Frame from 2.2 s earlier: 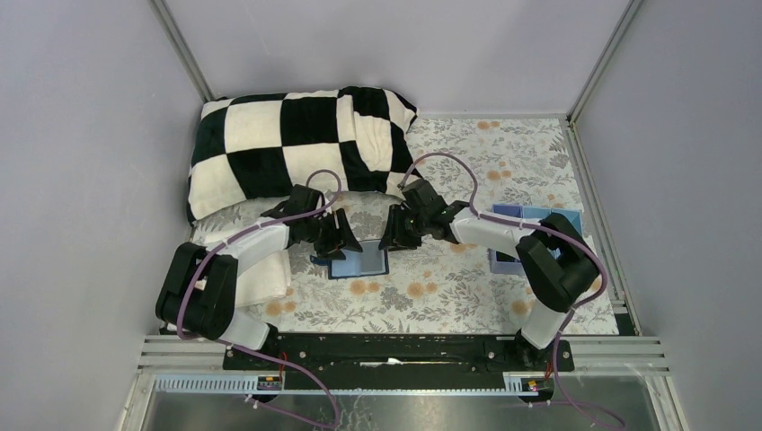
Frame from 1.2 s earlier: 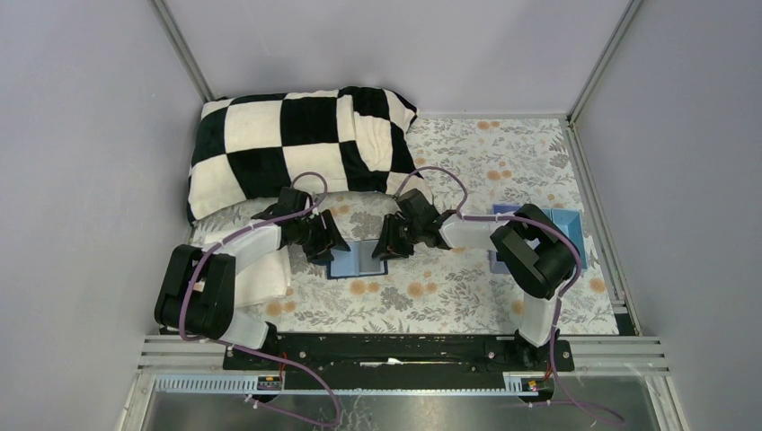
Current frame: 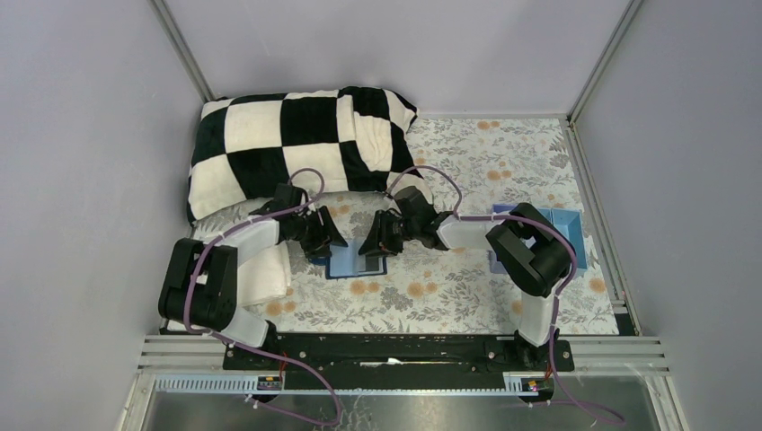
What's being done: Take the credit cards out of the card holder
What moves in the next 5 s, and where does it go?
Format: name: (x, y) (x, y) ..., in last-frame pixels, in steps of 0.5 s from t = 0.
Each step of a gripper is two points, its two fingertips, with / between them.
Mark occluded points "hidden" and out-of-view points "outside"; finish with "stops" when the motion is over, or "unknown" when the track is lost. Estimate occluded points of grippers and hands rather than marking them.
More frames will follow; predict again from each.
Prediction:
robot's left gripper: (332, 253)/(346, 244) (314, 230)/(328, 220) (321, 237)/(334, 227) (350, 252)/(364, 244) (354, 257)/(367, 250) (355, 260)/(362, 256) (356, 261)/(362, 258) (359, 261)/(362, 260) (362, 260)/(362, 260) (360, 259)/(360, 259) (355, 260)/(355, 260)
robot's right gripper: (358, 253)/(364, 255) (337, 252)/(344, 254) (347, 251)/(356, 252) (372, 250)/(380, 253) stops

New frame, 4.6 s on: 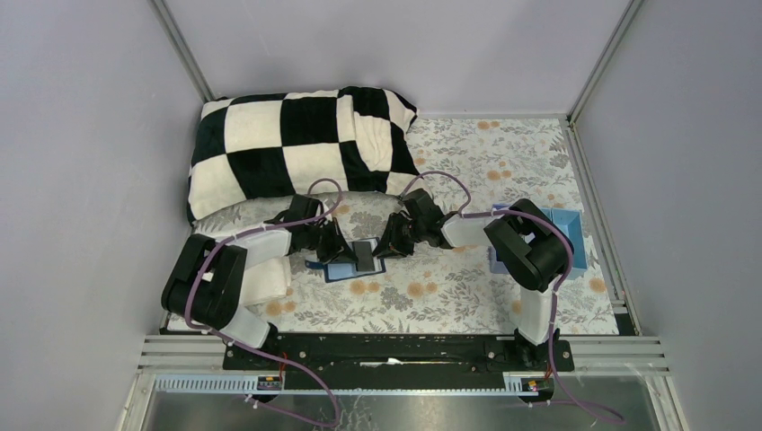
blue card holder: (354, 261) (362, 262) (371, 264) (380, 265) stops
black credit card: (363, 256) (373, 259) (382, 262) (392, 264) (391, 265) (391, 265) (389, 265) stops
robot's left gripper: (357, 260)/(357, 260) (354, 260)/(354, 260) (360, 263)/(360, 263) (384, 267)/(384, 267) (380, 270)/(383, 269) stops
robot's right gripper: (373, 254)/(378, 255) (375, 253)/(379, 255) (380, 253)/(385, 255) (407, 250)/(412, 253) (402, 257)/(406, 259) (396, 258)/(401, 259) (393, 258)/(397, 259) (394, 258)/(399, 260) (396, 259)/(400, 261) (388, 262)/(393, 264) (389, 263)/(392, 265)

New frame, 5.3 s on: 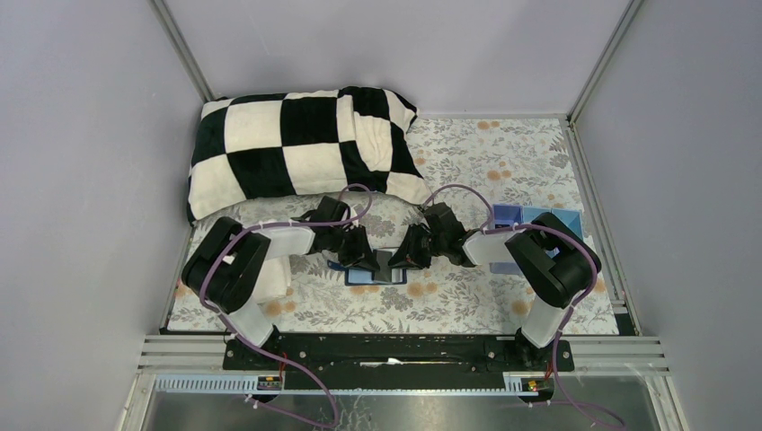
black credit card: (382, 265) (382, 265) (382, 265) (379, 255) (375, 243) (372, 233) (375, 230) (396, 219) hidden hidden (505, 246)
robot's left gripper: (376, 269)/(379, 268) (374, 266)/(376, 266) (375, 265)/(375, 265) (365, 262)/(365, 262) (358, 245)/(358, 245) (366, 232)/(366, 232) (364, 233)/(365, 233) (348, 237)/(360, 227) stops
robot's right gripper: (389, 263)/(393, 265) (389, 264)/(392, 265) (389, 264)/(393, 265) (389, 264)/(393, 265) (383, 247)/(397, 252) (373, 235)/(380, 240) (377, 238)/(377, 238) (414, 213)/(414, 213) (508, 210)/(508, 210) (514, 226)/(514, 226) (502, 238)/(518, 235)

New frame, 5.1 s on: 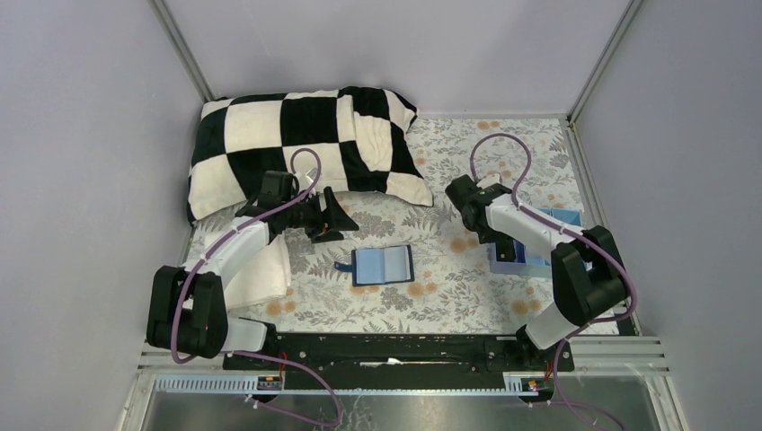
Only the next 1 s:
robot's left gripper: (344, 236)/(358, 227) (342, 230)/(357, 222) (308, 175)/(330, 170)
robot's right gripper: (500, 237)/(518, 235) (481, 191)/(517, 192) (463, 173)/(500, 177)

